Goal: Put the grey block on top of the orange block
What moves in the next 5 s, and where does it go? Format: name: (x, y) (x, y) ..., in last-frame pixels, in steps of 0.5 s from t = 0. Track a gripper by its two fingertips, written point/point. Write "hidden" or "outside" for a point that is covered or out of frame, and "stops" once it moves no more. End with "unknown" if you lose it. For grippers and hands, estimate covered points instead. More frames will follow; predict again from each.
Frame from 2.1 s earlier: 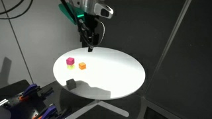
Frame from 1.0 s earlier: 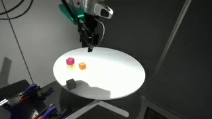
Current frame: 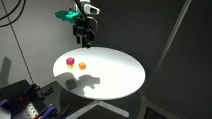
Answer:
gripper: (88, 48)/(79, 44) (83, 54)/(75, 50) (79, 61)/(71, 56) (77, 64)/(69, 59) (77, 65)/(69, 60) (75, 67)/(67, 62) (72, 73)/(65, 68) (73, 76)/(67, 70) (75, 79)/(68, 73) (78, 79)/(71, 74) (78, 82)/(71, 78)

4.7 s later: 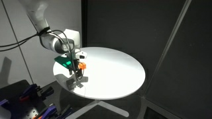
grey block: (71, 84) (71, 84) (71, 84) (71, 84) (70, 84) (68, 81) (67, 73) (69, 67) (73, 63) (76, 62) (78, 62)
gripper: (78, 80)/(71, 75) (78, 83)/(71, 78) (78, 85)/(71, 80) (76, 86)/(70, 81) (74, 87)/(70, 83) (71, 83)/(67, 80) (71, 75)/(66, 73) (74, 68)/(68, 67) (78, 64)/(73, 62) (81, 64)/(75, 62) (82, 63)/(77, 62)

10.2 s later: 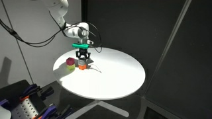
gripper: (86, 62)/(81, 62) (87, 62)/(79, 61) (87, 62)/(78, 61) (86, 58)/(77, 57) (87, 51)/(79, 50) (85, 48)/(77, 46) (83, 46)/(75, 44) (81, 46)/(74, 43) (78, 44)/(70, 42) (77, 39)/(68, 37) (77, 36)/(68, 34)

